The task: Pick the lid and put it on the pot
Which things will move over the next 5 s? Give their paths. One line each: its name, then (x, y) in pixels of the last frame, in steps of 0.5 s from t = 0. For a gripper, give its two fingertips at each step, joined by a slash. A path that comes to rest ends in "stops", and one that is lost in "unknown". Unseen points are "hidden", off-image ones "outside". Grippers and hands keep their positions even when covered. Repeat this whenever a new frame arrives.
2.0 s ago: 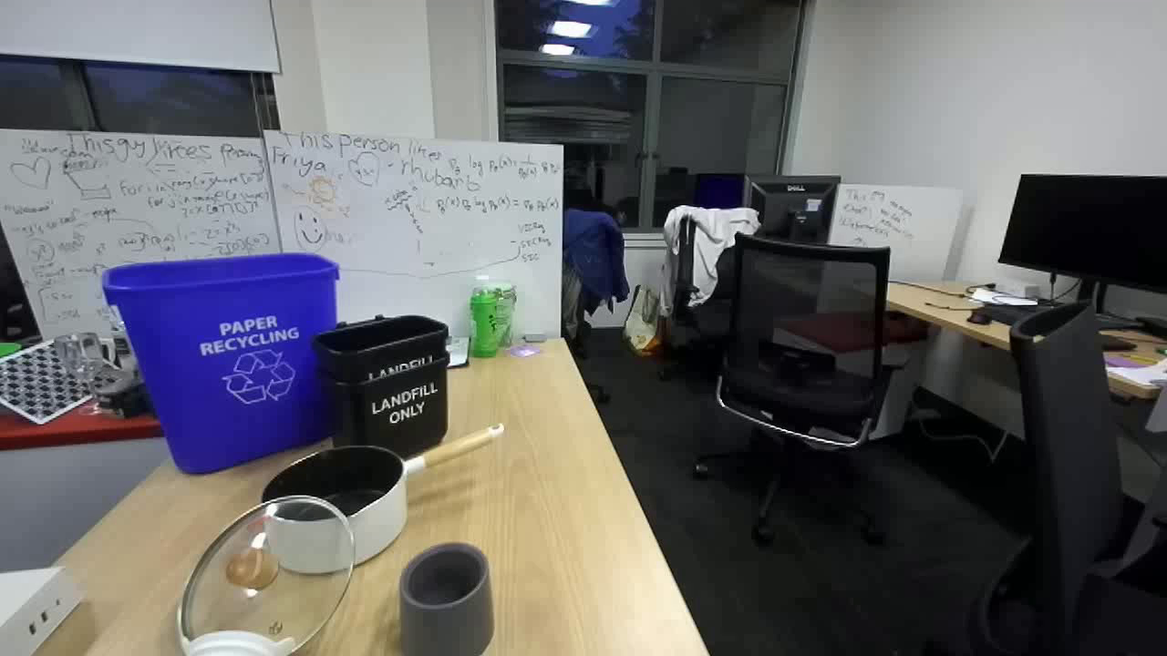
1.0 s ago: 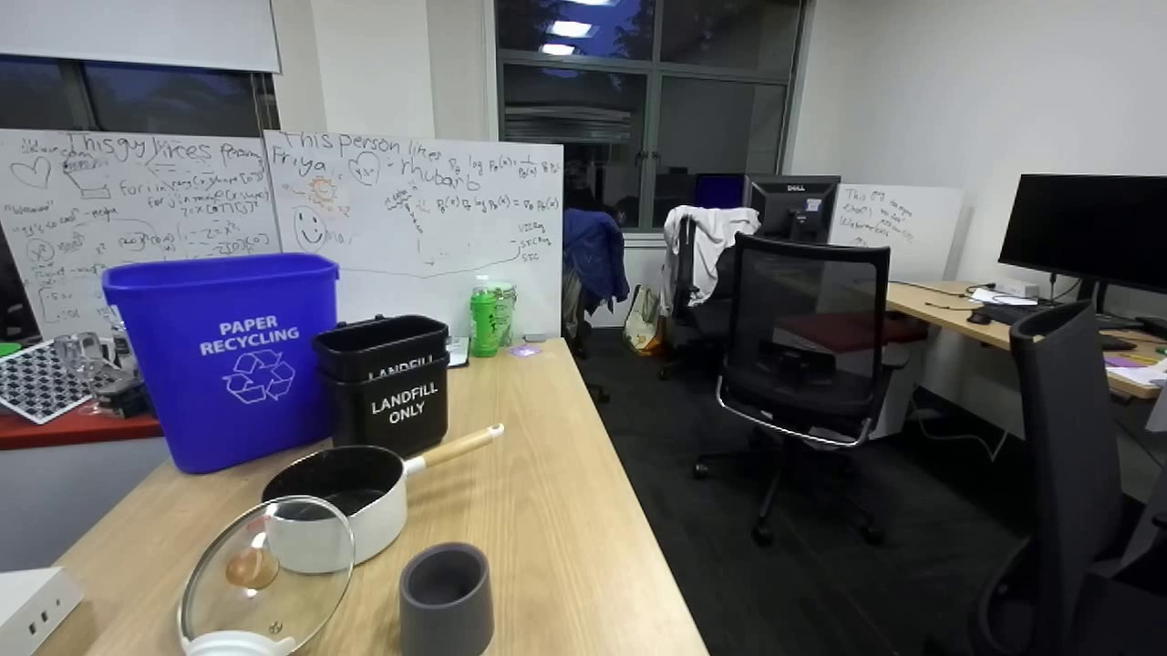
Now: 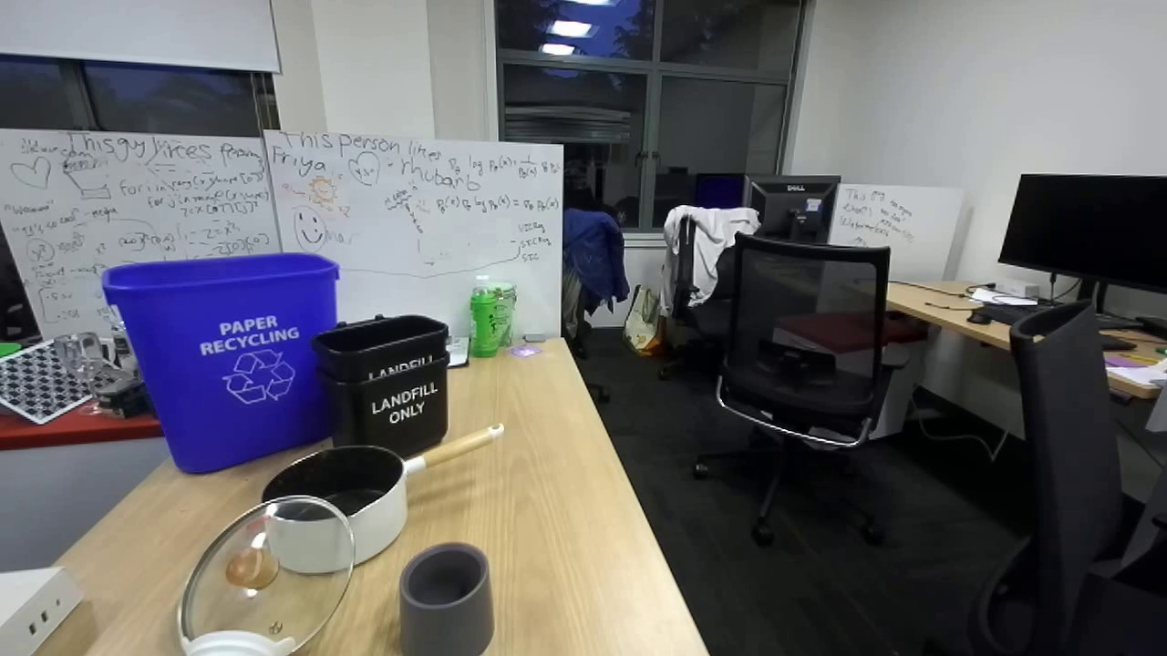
gripper: outside outside outside outside outside outside outside (65, 613)/outside (83, 619)/(7, 555) (87, 615)/(9, 553) (100, 581)/outside

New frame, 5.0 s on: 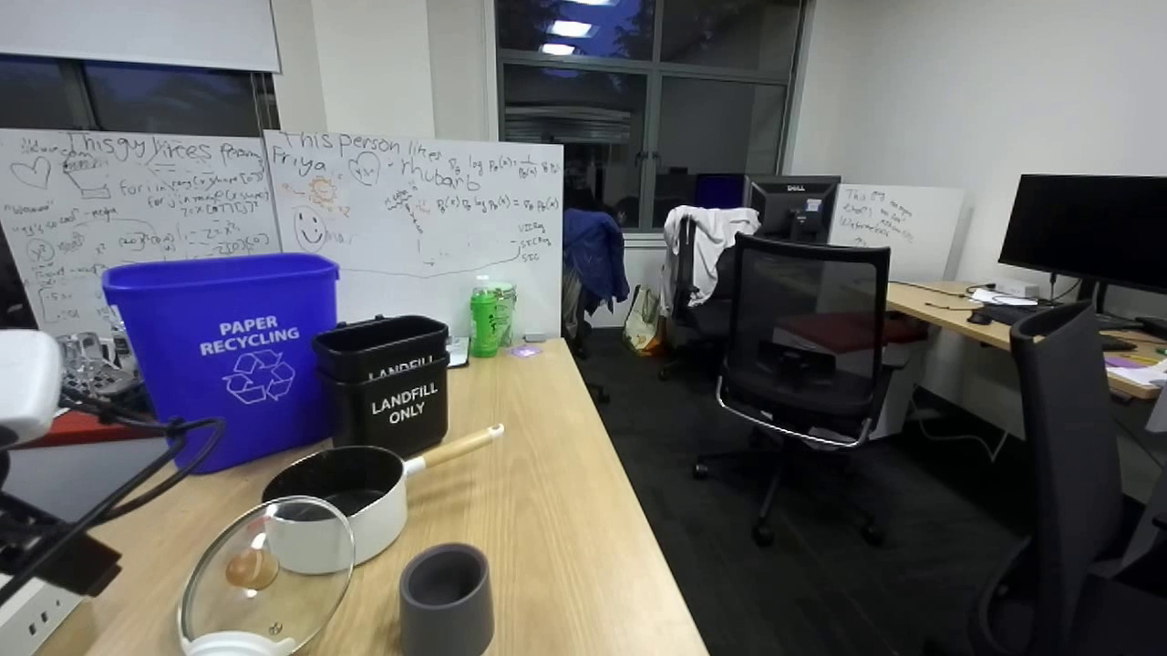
gripper: (100, 581)/outside (114, 583)/outside (146, 600)/(17, 595) (146, 595)/(17, 589) (146, 598)/(17, 592) (155, 584)/(23, 589) (209, 591)/(91, 613) (301, 539)/(207, 563) (285, 590)/(190, 618) (302, 578)/(212, 606) (302, 568)/(214, 595)

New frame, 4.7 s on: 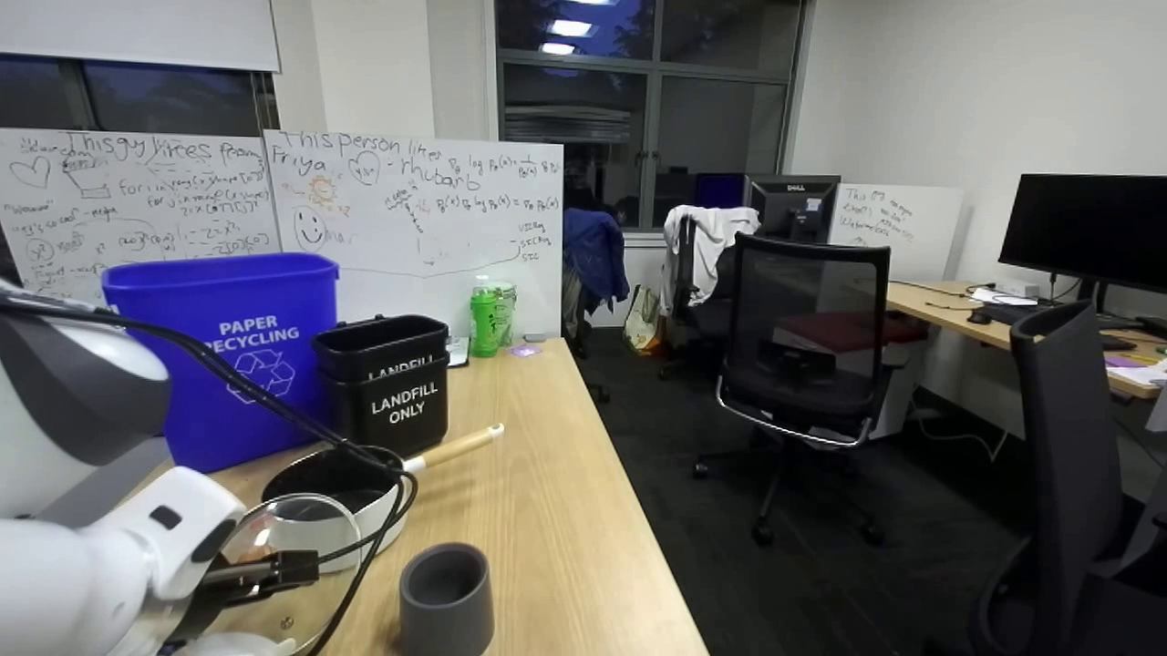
glass lid with wooden knob: (275, 576) (281, 571) (284, 565) (282, 562) (274, 552) (258, 520) (268, 510) (269, 510) (272, 510) (279, 506) (290, 496)
gripper: (302, 576)/(213, 604) (304, 560)/(216, 587) (301, 545)/(245, 562) (293, 543)/(256, 555) (280, 528)/(243, 544) (259, 496)/(222, 511) (275, 481)/(240, 496) (277, 482)/(242, 497) (275, 489)/(239, 504) (290, 473)/(257, 490) (299, 466)/(267, 483)

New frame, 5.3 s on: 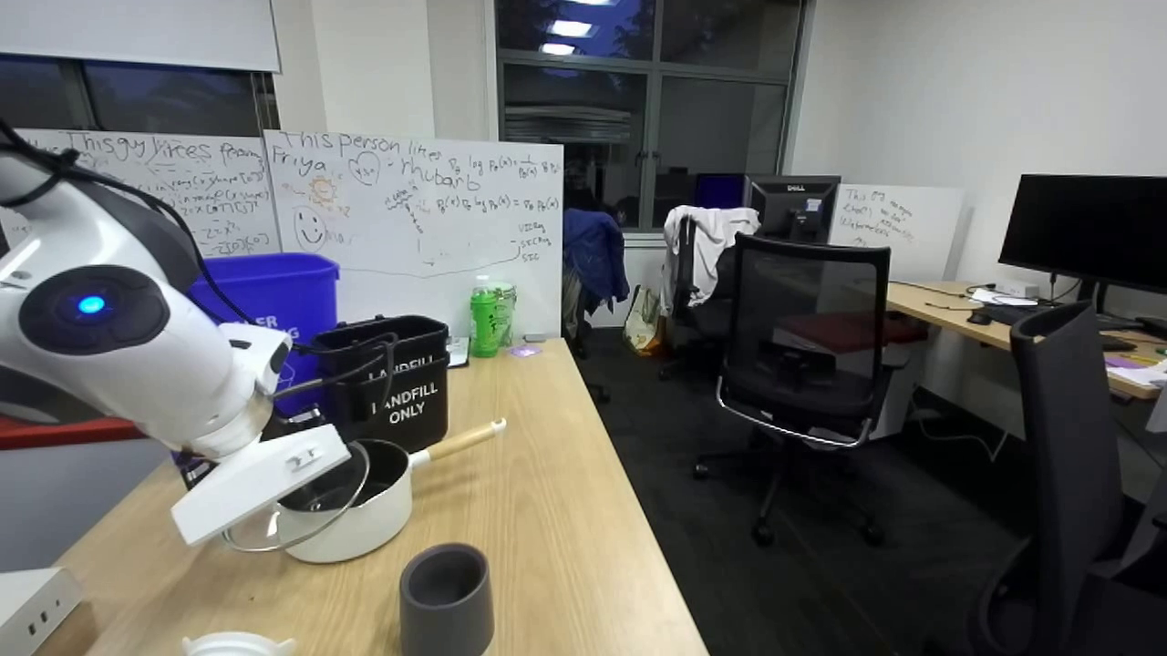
glass lid with wooden knob: (294, 494) (295, 492) (301, 491) (316, 473) (334, 467) (351, 465) (367, 457) (380, 403) (387, 412) (405, 434) (403, 439)
white saucepan with wooden handle: (346, 499) (346, 499) (346, 499) (346, 499) (364, 491) (382, 483) (396, 477) stops
gripper: (301, 464)/(269, 481) (303, 462)/(272, 478) (304, 462)/(272, 479) (325, 441)/(296, 459) (334, 447)/(305, 464) (364, 438)/(337, 454) (370, 432)/(344, 448) (385, 379)/(360, 391) (393, 387)/(368, 398) (411, 411)/(387, 425) (409, 416)/(385, 428)

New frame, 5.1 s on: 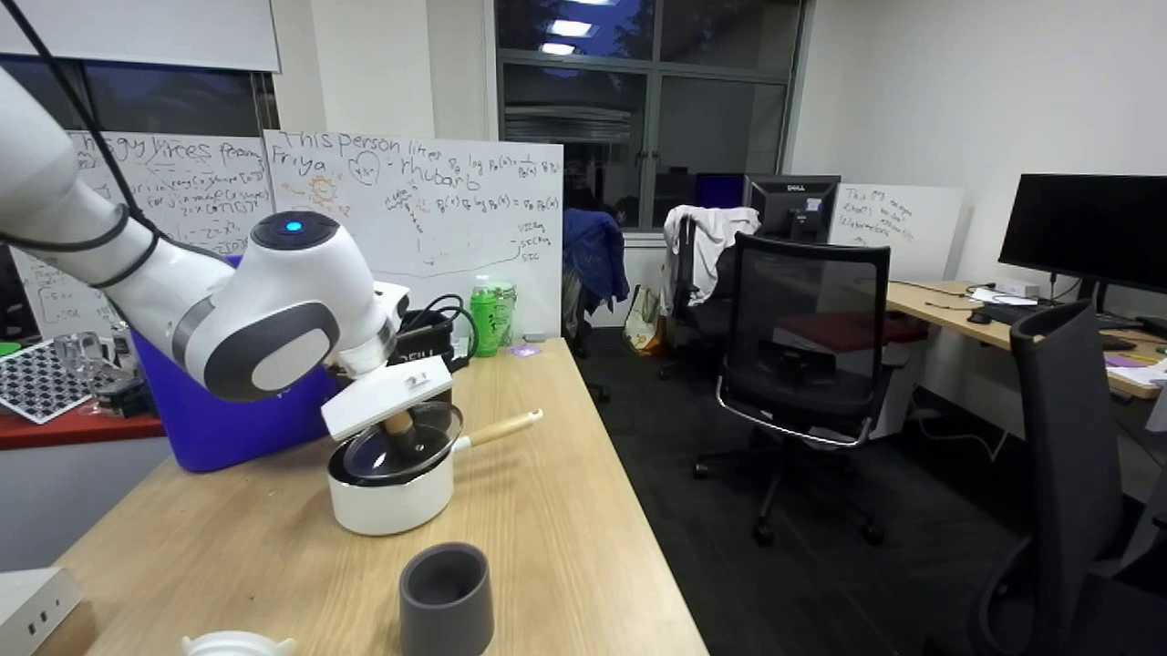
glass lid with wooden knob: (403, 439) (388, 448) (356, 461) (310, 478) (314, 466) (319, 468) (323, 470) (327, 458) (333, 457) stops
white saucepan with wooden handle: (396, 477) (391, 479) (361, 487) (341, 499) stops
gripper: (409, 417)/(384, 429) (400, 424)/(373, 434) (368, 436)/(339, 442) (328, 457)/(295, 461) (333, 439)/(300, 443) (333, 445)/(301, 450) (339, 443)/(309, 448) (345, 425)/(314, 429) (350, 441)/(319, 445) stops

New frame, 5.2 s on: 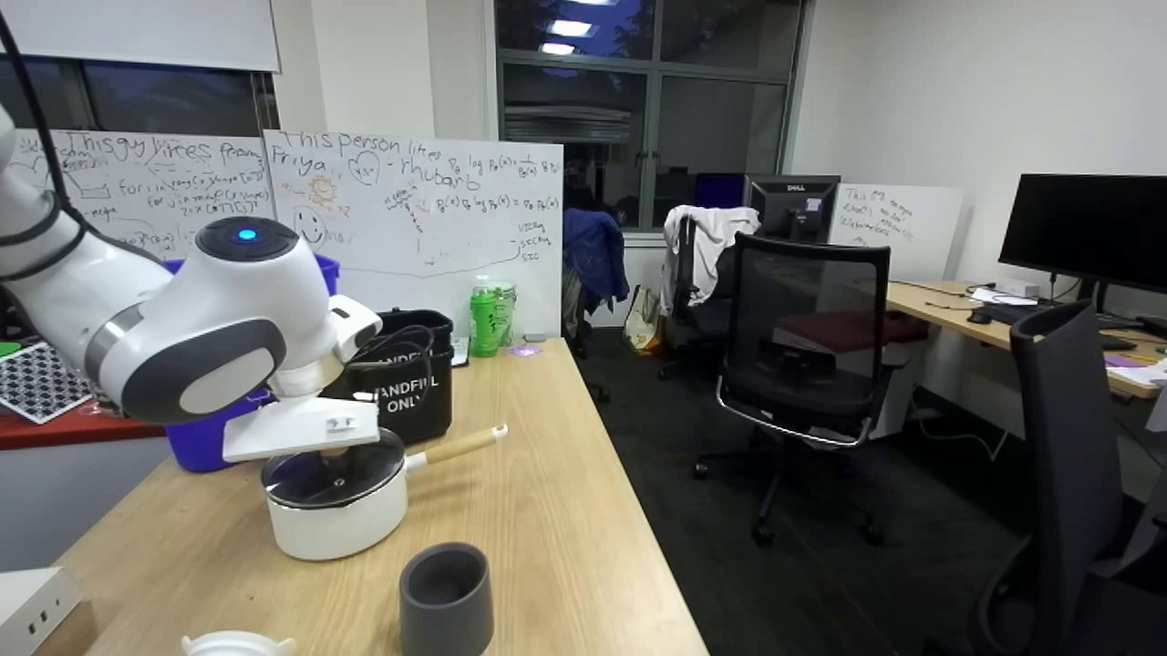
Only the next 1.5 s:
glass lid with wooden knob: (334, 466) (326, 478) (320, 486) (317, 489)
white saucepan with wooden handle: (341, 497) (333, 508) (327, 515) (324, 518)
gripper: (350, 441)/(320, 446) (349, 449)/(318, 455) (336, 463)/(300, 470) (353, 411)/(286, 423)

